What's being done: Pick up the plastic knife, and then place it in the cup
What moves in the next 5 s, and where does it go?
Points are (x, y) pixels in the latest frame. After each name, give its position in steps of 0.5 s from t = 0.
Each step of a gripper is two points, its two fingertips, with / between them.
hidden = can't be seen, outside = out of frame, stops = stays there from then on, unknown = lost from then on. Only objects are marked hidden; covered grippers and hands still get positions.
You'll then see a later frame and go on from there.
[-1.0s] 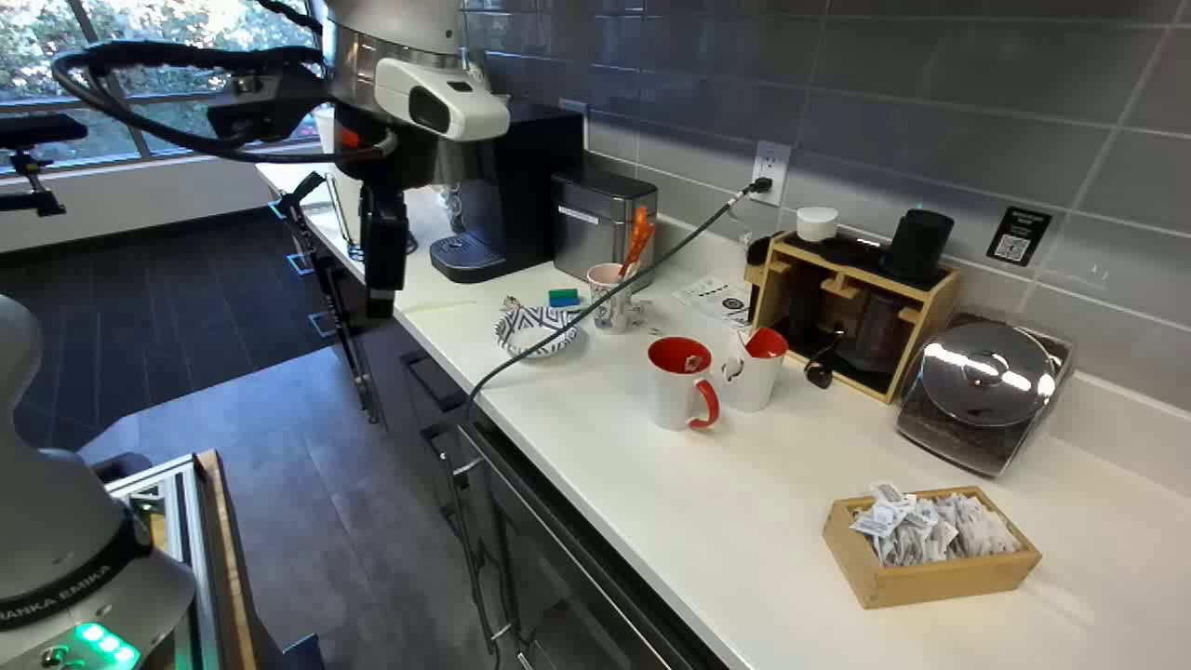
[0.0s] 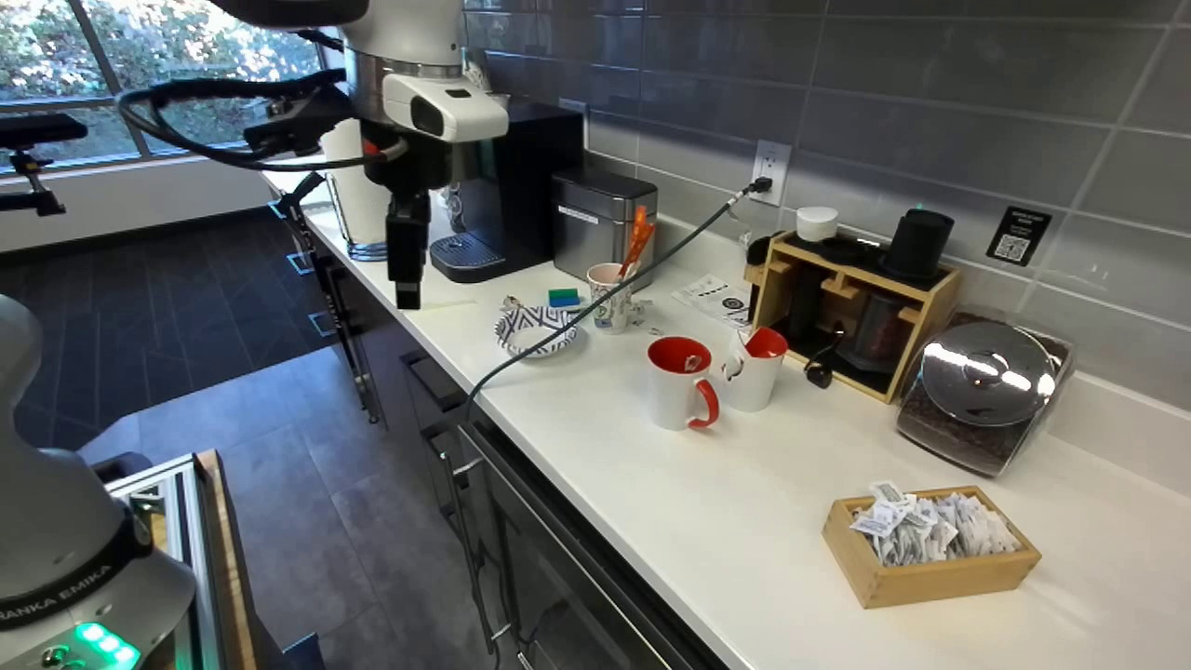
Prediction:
gripper: (411, 309)/(416, 269) (407, 303)/(418, 270) (348, 313)/(356, 290) (361, 310)/(367, 286) (406, 295)/(400, 282) (439, 292)/(433, 280) (453, 294)/(447, 280) (464, 300)/(459, 284) (457, 305)/(453, 288) (466, 308)/(461, 290) (470, 305)/(468, 299)

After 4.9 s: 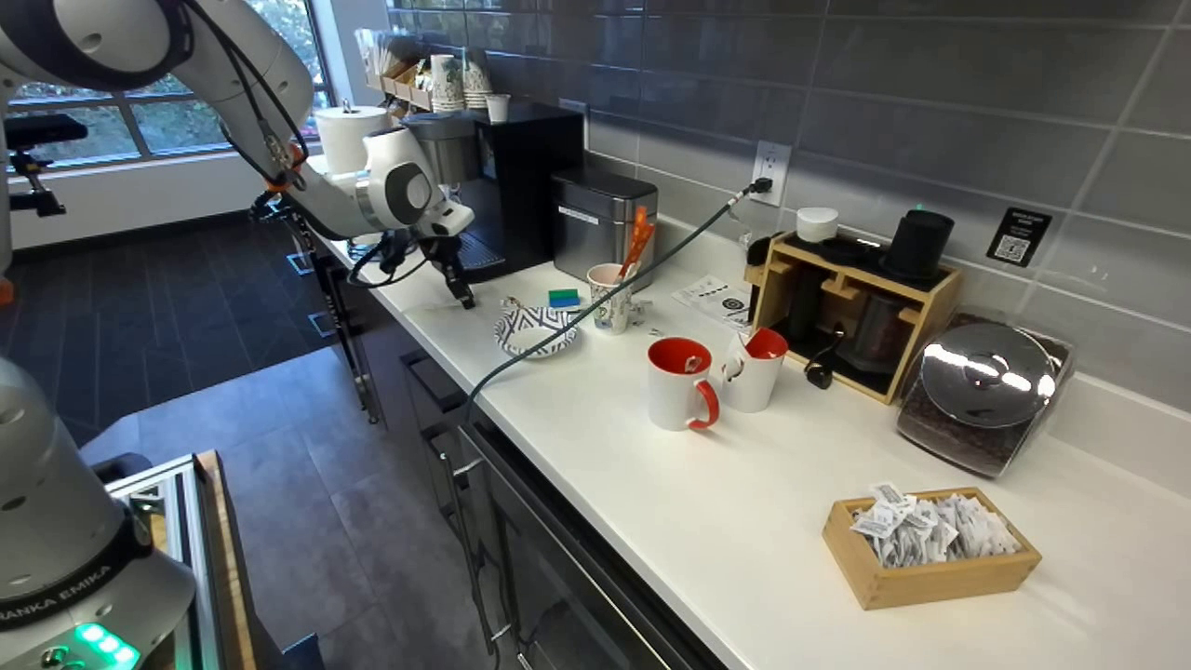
white plastic knife: (445, 305) (435, 292) (463, 210) (498, 195) (558, 176) (595, 193) (609, 217) (617, 229) (617, 243) (618, 254) (618, 264)
gripper: (471, 306)/(469, 298) (458, 292)/(458, 291) (488, 197)/(487, 196) (529, 172)/(528, 171) (578, 134)/(578, 133) (610, 162)/(610, 162) (626, 184)/(626, 184) (637, 200)/(638, 199) (636, 210)/(636, 209) (631, 219)/(636, 207) (594, 192)/(601, 172)

